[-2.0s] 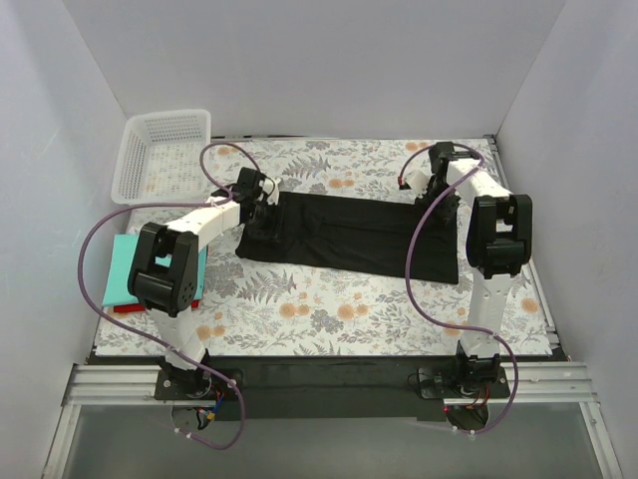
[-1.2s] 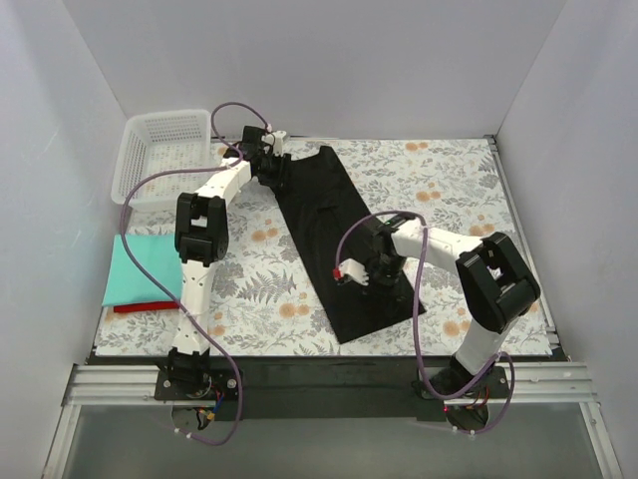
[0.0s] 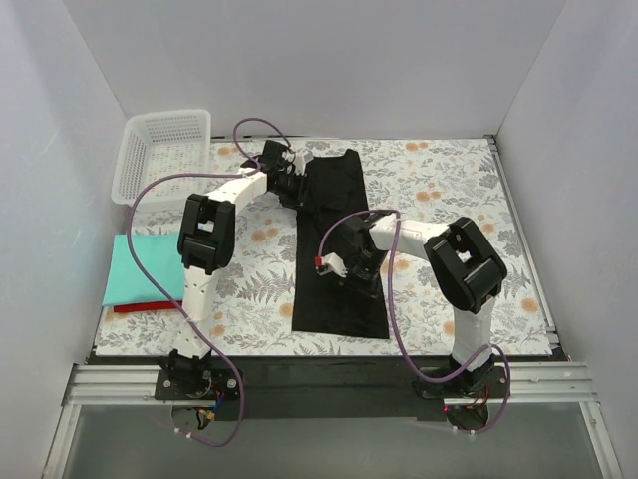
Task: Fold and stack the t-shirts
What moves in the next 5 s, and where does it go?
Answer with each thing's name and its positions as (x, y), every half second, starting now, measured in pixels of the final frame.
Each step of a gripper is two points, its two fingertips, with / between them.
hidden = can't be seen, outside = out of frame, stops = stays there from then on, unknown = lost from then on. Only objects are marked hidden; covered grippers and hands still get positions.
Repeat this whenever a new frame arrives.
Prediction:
black t-shirt: (338, 245) (336, 245) (335, 244) (334, 240) (337, 226) (337, 226) (337, 226) (337, 226) (337, 228) (336, 235) (336, 235)
robot's left gripper: (307, 211)/(315, 212) (295, 210)/(305, 212) (302, 198)/(310, 198) (305, 200)/(311, 200) (300, 188)/(313, 189) (276, 144)/(301, 163) (290, 278)/(295, 305) (299, 293)/(300, 313) (301, 300)/(301, 314) (304, 306)/(304, 309) (302, 300)/(302, 303)
robot's right gripper: (362, 316)/(362, 315) (367, 226)/(369, 223) (363, 206)/(363, 206) (367, 198)/(367, 198) (366, 187)/(372, 181) (369, 143)/(383, 121) (377, 302)/(372, 271) (377, 318)/(372, 301) (370, 310)/(367, 301) (368, 309)/(368, 309) (366, 303)/(366, 303)

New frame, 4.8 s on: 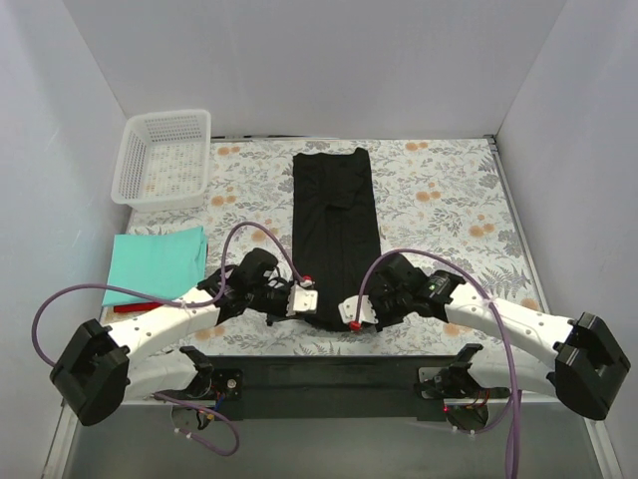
black t-shirt: (336, 241) (336, 223) (335, 213) (334, 209) (334, 209) (334, 209) (334, 209) (330, 210) (323, 212) stops
robot's left gripper: (305, 315)/(304, 318) (306, 254)/(306, 256) (304, 211)/(304, 213) (302, 210)/(302, 212) (298, 205)/(300, 210) (275, 190)/(285, 201) (320, 246)/(328, 244) (319, 265)/(328, 254) (307, 267)/(312, 255) (303, 246)/(309, 240) (286, 237)/(289, 252)
robot's right gripper: (369, 318)/(369, 318) (365, 263)/(365, 263) (362, 216)/(362, 216) (359, 212)/(359, 212) (358, 210)/(357, 205) (369, 175)/(371, 163) (346, 236)/(350, 233) (341, 262)/(349, 266) (358, 261)/(360, 271) (362, 244)/(368, 244) (354, 264)/(355, 250)

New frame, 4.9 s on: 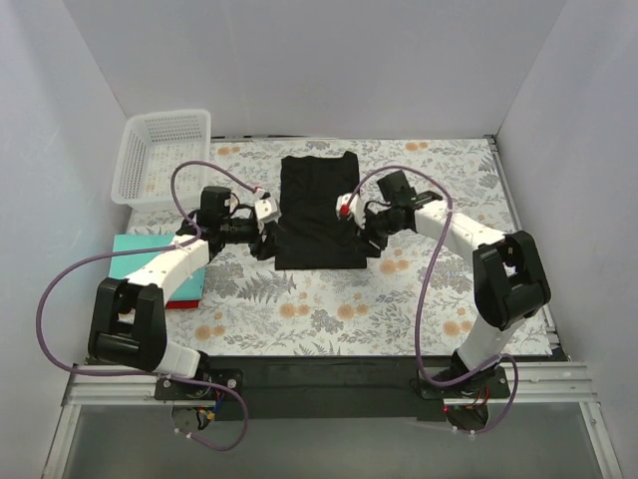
black t-shirt: (321, 213) (321, 213) (321, 213) (321, 213) (321, 213) (321, 226) (321, 241) (321, 255) (319, 263) stops
robot's left gripper: (286, 233)/(290, 248) (289, 257)/(289, 273) (290, 263)/(290, 277) (284, 262)/(284, 271) (285, 262)/(285, 265) (285, 264)/(285, 266) (287, 238)/(288, 241) (288, 295)/(288, 298) (282, 284)/(282, 287) (279, 242)/(280, 244) (280, 252)/(280, 254)
robot's right gripper: (355, 256)/(358, 241) (356, 266)/(355, 252) (357, 268)/(356, 256) (356, 266)/(356, 261) (359, 275)/(357, 263) (357, 264)/(357, 264) (367, 232)/(367, 232) (380, 285)/(380, 285) (368, 270)/(368, 270) (351, 234)/(351, 234) (350, 249)/(350, 249)

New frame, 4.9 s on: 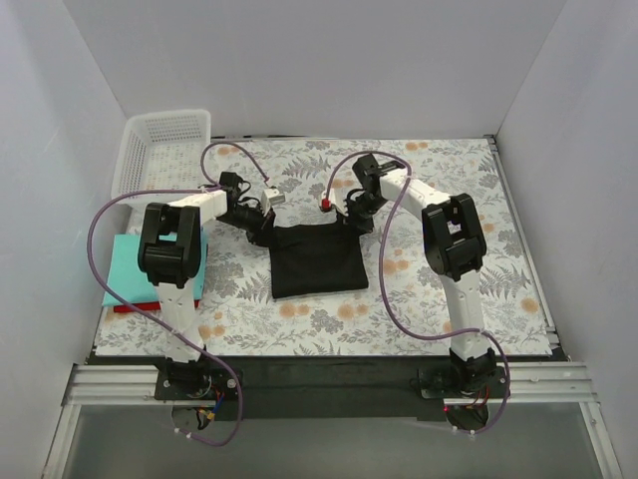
black t-shirt: (317, 259) (318, 287) (318, 307) (318, 307) (318, 307) (318, 307) (318, 303) (318, 298) stops
robot's left gripper: (279, 246)/(280, 248) (280, 282)/(282, 286) (309, 259)/(311, 272) (317, 277)/(319, 290) (320, 287)/(320, 290) (320, 284)/(320, 286) (320, 267)/(320, 269) (317, 259)/(318, 261) (308, 247)/(312, 263) (281, 246)/(289, 259) (277, 258)/(286, 268)
robot's right gripper: (349, 240)/(349, 240) (359, 289)/(358, 281) (335, 245)/(335, 245) (326, 262)/(326, 262) (326, 268)/(326, 268) (317, 275)/(317, 275) (317, 277)/(317, 277) (318, 278)/(318, 278) (319, 268)/(320, 266) (337, 245)/(342, 234) (354, 260)/(359, 250)

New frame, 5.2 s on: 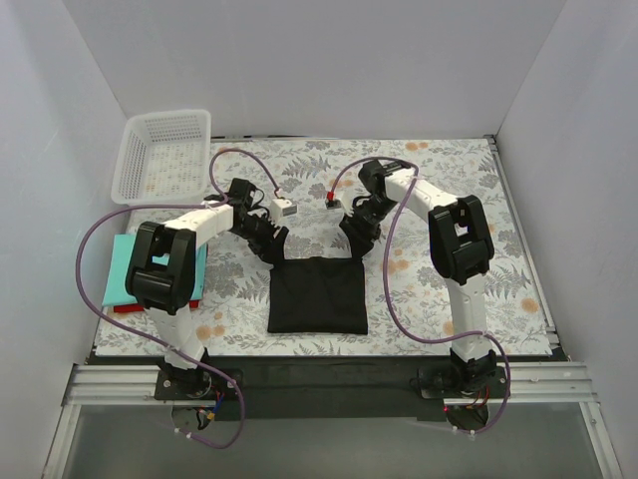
black t-shirt: (317, 296) (317, 296) (317, 288) (319, 274) (321, 260) stops
robot's left gripper: (277, 255)/(285, 264) (277, 262)/(280, 265) (269, 252)/(271, 253) (268, 245)/(270, 246) (261, 225)/(276, 232) (302, 264)/(315, 263) (315, 283)/(327, 272) (305, 291)/(317, 278) (290, 293)/(302, 280) (296, 230)/(310, 223) (289, 227)/(301, 214)
robot's right gripper: (353, 261)/(356, 253) (355, 263)/(356, 259) (357, 257)/(357, 257) (356, 243)/(356, 243) (355, 219)/(367, 209) (330, 252)/(341, 251) (322, 270)/(334, 277) (333, 276)/(343, 286) (342, 277)/(352, 285) (329, 215)/(338, 218) (341, 216)/(351, 224)

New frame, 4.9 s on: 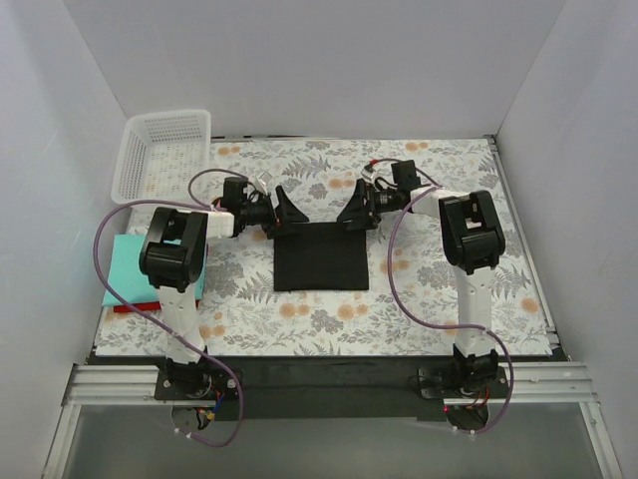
black t-shirt: (321, 256) (321, 250) (323, 249) (324, 249) (324, 249) (324, 249) (322, 249) (319, 251) (316, 253) (303, 258) (254, 260)
robot's left gripper: (294, 231)/(308, 219) (282, 230)/(292, 215) (245, 223)/(264, 215) (234, 258)/(255, 244) (235, 263)/(256, 248) (236, 264)/(256, 248) (251, 269)/(265, 249) (268, 267)/(276, 244) (282, 265)/(288, 252) (275, 259)/(276, 257) (229, 252)/(232, 252)
robot's right gripper: (337, 219)/(347, 227) (345, 208)/(355, 215) (330, 200)/(347, 187) (290, 281)/(297, 253) (284, 290)/(287, 273) (281, 286)/(282, 278) (282, 279)/(282, 279) (278, 274)/(278, 274) (275, 277)/(275, 277) (272, 285)/(273, 276) (298, 274)/(306, 244)

